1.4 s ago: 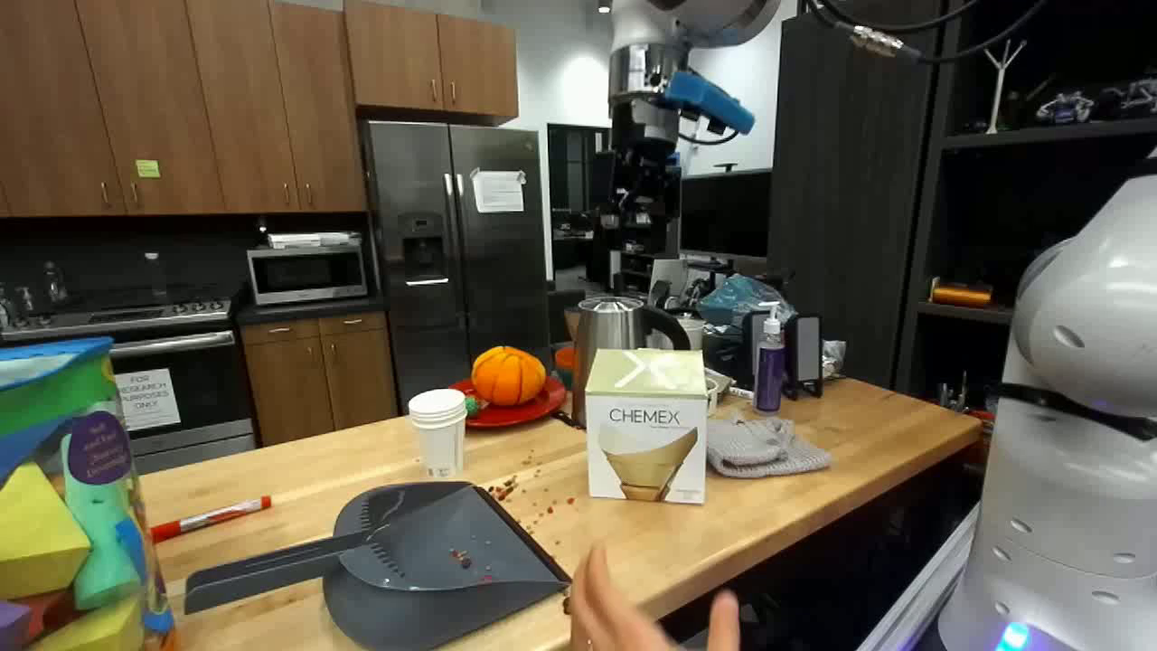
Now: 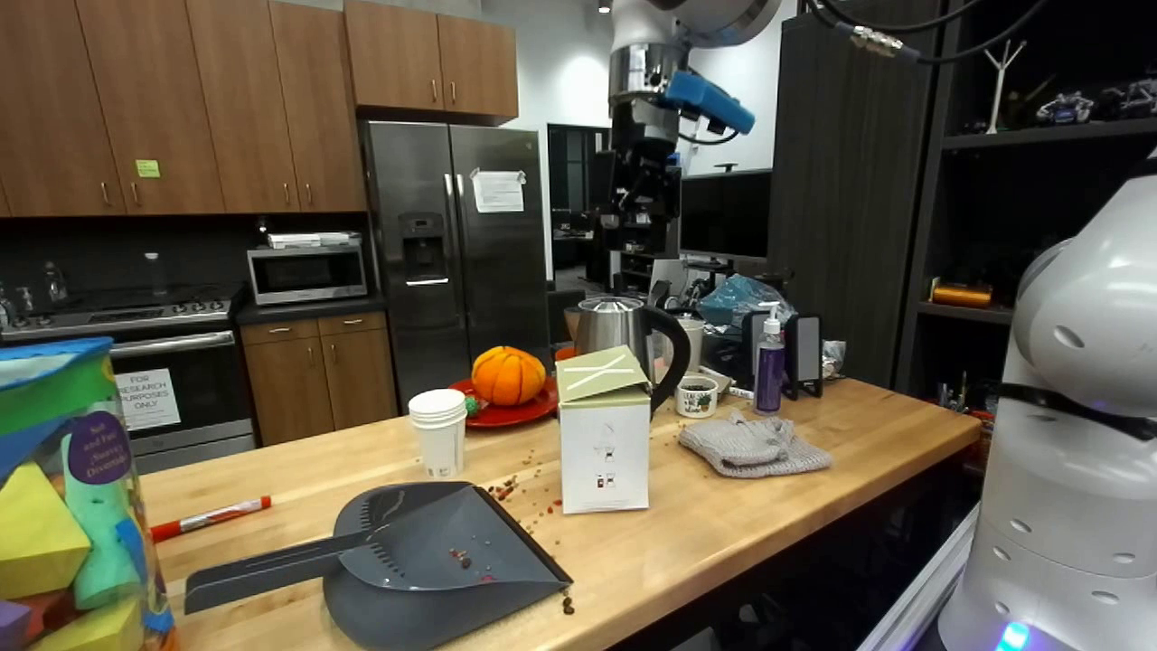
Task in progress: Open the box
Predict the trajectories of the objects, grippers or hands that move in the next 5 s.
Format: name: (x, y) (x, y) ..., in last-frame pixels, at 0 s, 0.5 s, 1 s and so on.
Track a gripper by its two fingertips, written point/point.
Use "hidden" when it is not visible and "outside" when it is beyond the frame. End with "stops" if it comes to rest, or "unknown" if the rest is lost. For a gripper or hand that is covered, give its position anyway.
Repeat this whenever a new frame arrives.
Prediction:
gripper: (655, 255)/(616, 254) (655, 255)/(616, 254) (655, 255)/(616, 254) (655, 255)/(616, 254) (655, 255)/(616, 254) (648, 255)/(613, 254) (625, 283)/(592, 289) (642, 309)/(590, 318) (673, 333)/(612, 341) (677, 352)/(615, 351) (664, 358)/(605, 348)

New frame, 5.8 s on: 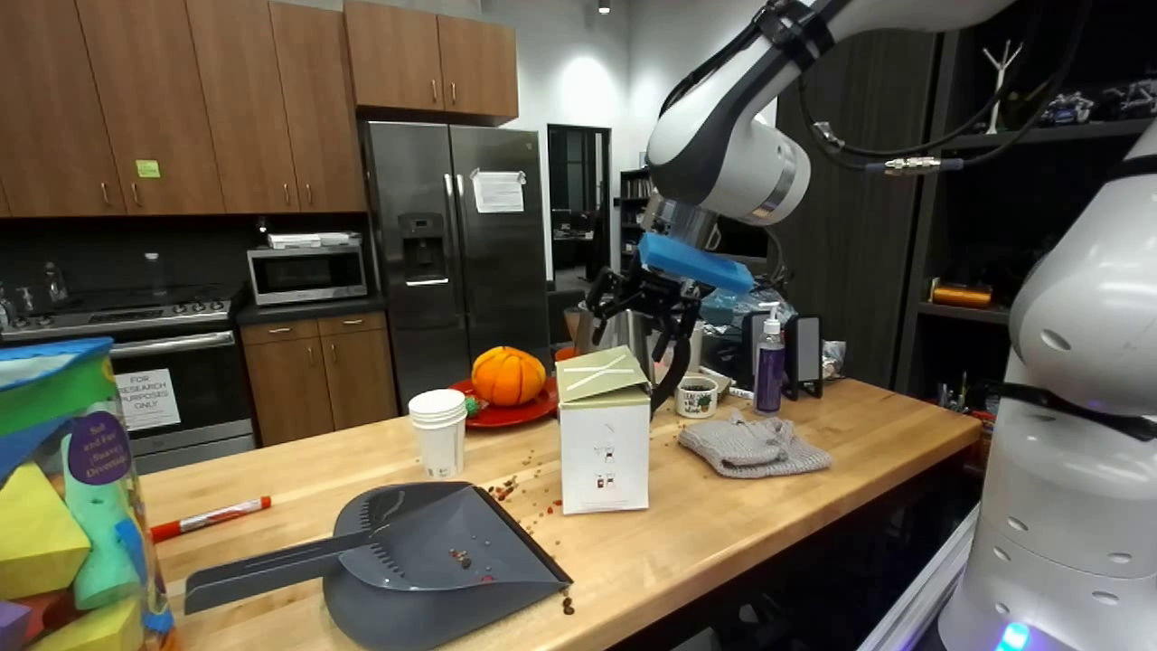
gripper: (652, 360)/(597, 346) (651, 373)/(597, 357) (646, 377)/(595, 361) (636, 377)/(587, 360) (618, 364)/(569, 347) (616, 363)/(567, 346) (604, 355)/(555, 341) (583, 330)/(533, 321) (550, 302)/(497, 293) (541, 313)/(487, 304) (541, 330)/(486, 322)

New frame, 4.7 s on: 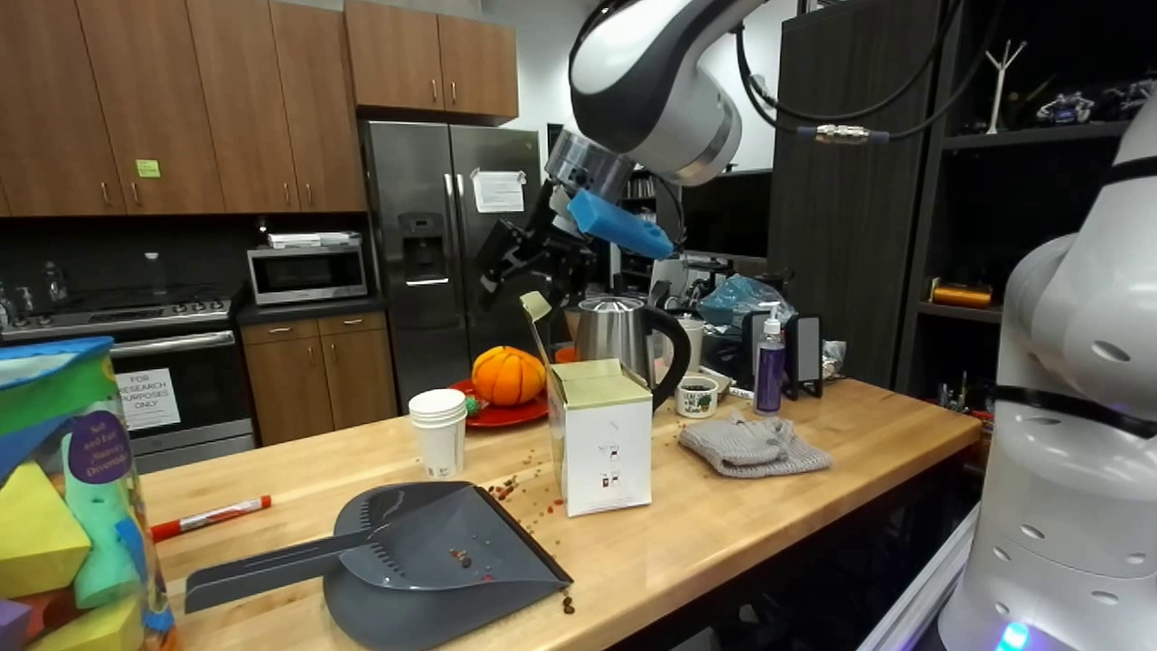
white and pale green Chemex box: (595, 418) (595, 418) (591, 420) (587, 422) (585, 424) (582, 427) stops
gripper: (541, 321)/(487, 312) (539, 330)/(484, 323) (532, 326)/(480, 320) (500, 317)/(445, 308) (489, 333)/(434, 325) (499, 348)/(446, 341) (499, 363)/(446, 357) (498, 383)/(444, 379) (501, 397)/(448, 395) (510, 400)/(458, 400) (514, 405)/(464, 408)

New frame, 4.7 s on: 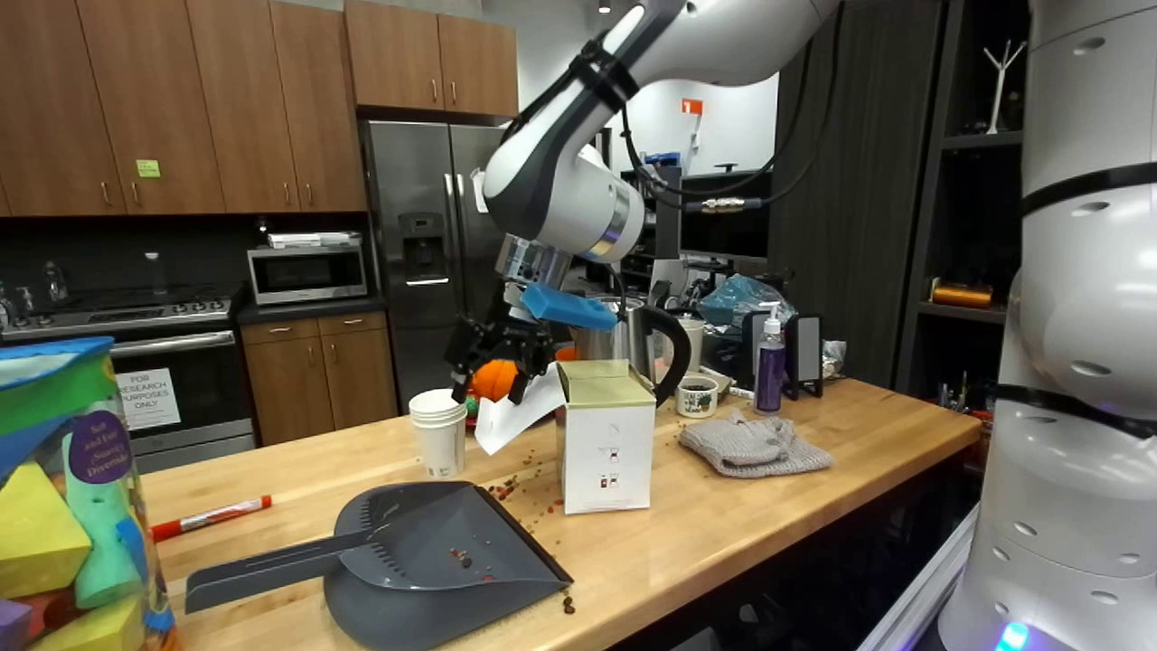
gripper: (512, 403)/(461, 403) (514, 405)/(464, 408) (495, 387)/(444, 391) (484, 352)/(434, 358) (507, 334)/(460, 345) (566, 322)/(538, 347) (600, 318)/(587, 349) (631, 322)/(621, 354) (652, 321)/(641, 352) (664, 322)/(653, 351) (674, 321)/(660, 348)

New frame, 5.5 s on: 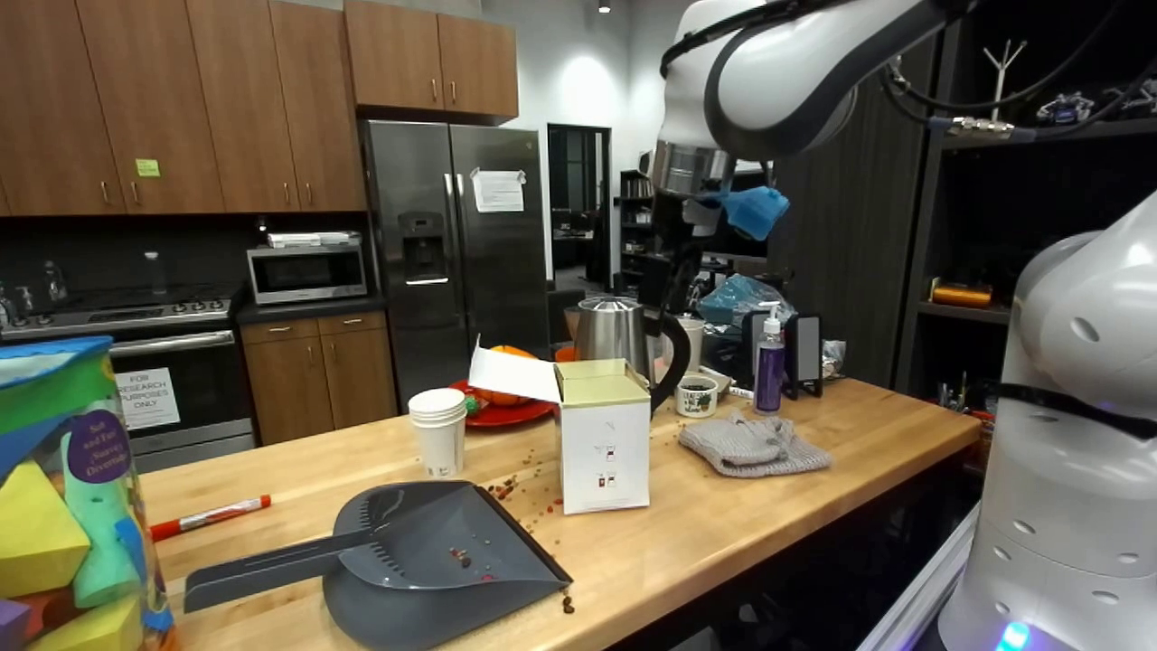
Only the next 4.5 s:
gripper: (675, 312)/(652, 336) (684, 315)/(650, 334) (686, 330)/(643, 344) (685, 332)/(641, 345) (657, 324)/(616, 343) (631, 320)/(595, 346) (623, 321)/(590, 348) (612, 317)/(582, 348) (591, 319)/(564, 356) (589, 319)/(561, 357)

